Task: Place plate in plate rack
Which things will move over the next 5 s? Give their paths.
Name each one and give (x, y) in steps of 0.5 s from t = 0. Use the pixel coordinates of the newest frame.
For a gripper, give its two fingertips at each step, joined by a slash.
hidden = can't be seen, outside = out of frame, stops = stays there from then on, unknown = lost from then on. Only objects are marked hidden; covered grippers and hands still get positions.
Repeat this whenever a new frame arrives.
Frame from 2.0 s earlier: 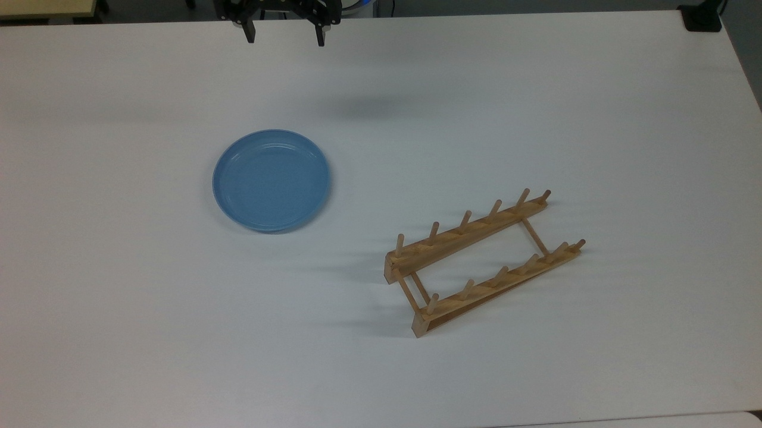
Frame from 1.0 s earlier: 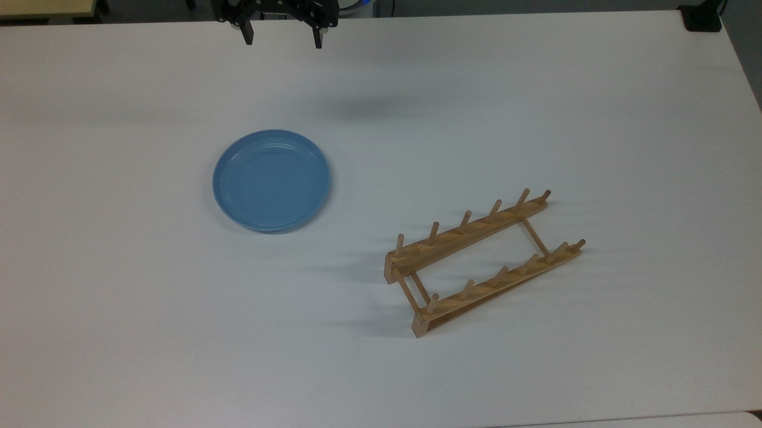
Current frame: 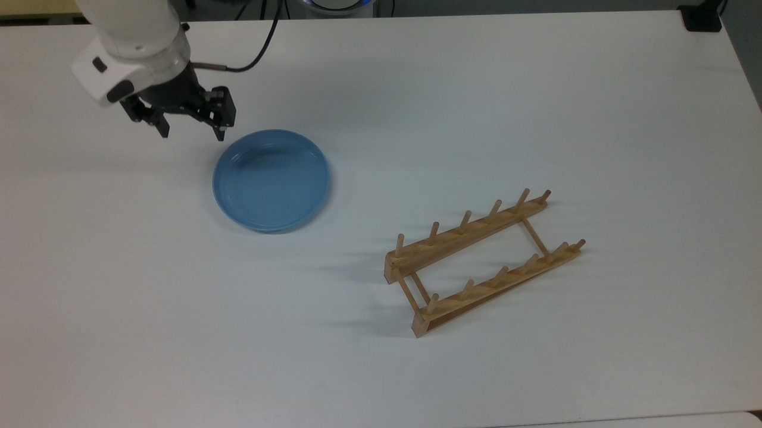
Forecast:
blue plate: (272, 181) (272, 181) (272, 181) (271, 181) (268, 182) (267, 182) (267, 182) (267, 185) (267, 186) (269, 173) (268, 153)
gripper: (169, 132)/(220, 135) (182, 167)/(222, 167) (190, 177)/(224, 177) (199, 179)/(221, 179) (205, 180)/(218, 180) (210, 180)/(213, 180) (210, 180)/(213, 180) (208, 182)/(211, 182) (205, 176)/(209, 176) (204, 163)/(207, 163) (198, 140)/(201, 140)

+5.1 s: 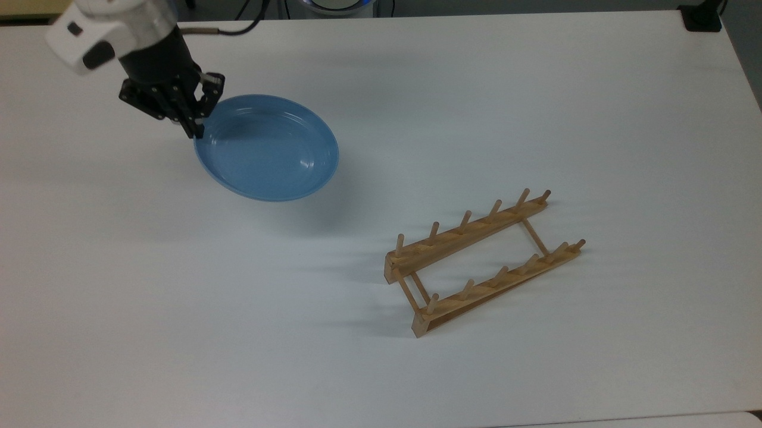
blue plate: (267, 147) (294, 130) (365, 148) (408, 174) (447, 197) (460, 194) (468, 178) (467, 165) (461, 169) (468, 178) (480, 189)
gripper: (195, 134)/(199, 134) (214, 109)/(218, 109) (277, 121)/(282, 120) (318, 158)/(322, 158) (384, 160)/(388, 161) (406, 158)/(410, 159) (427, 143)/(430, 144) (433, 129)/(436, 130) (433, 122)/(436, 123) (445, 145)/(447, 147) (456, 154)/(458, 155)

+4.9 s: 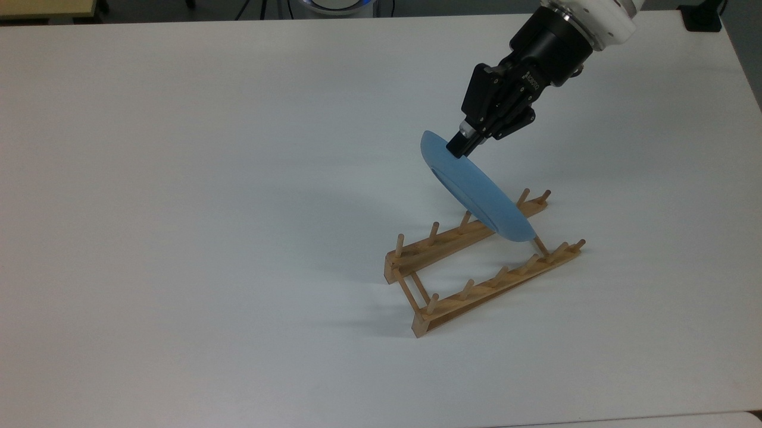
blue plate: (477, 187) (488, 196) (497, 207) stops
gripper: (453, 153)/(455, 154) (464, 161)/(466, 163) (474, 174)/(476, 175) (484, 184)/(485, 185) (482, 185)/(489, 190) (479, 171)/(503, 191) (484, 168)/(510, 190) (533, 153)/(568, 178) (520, 112)/(587, 129) (397, 106)/(466, 122) (286, 81)/(353, 92)

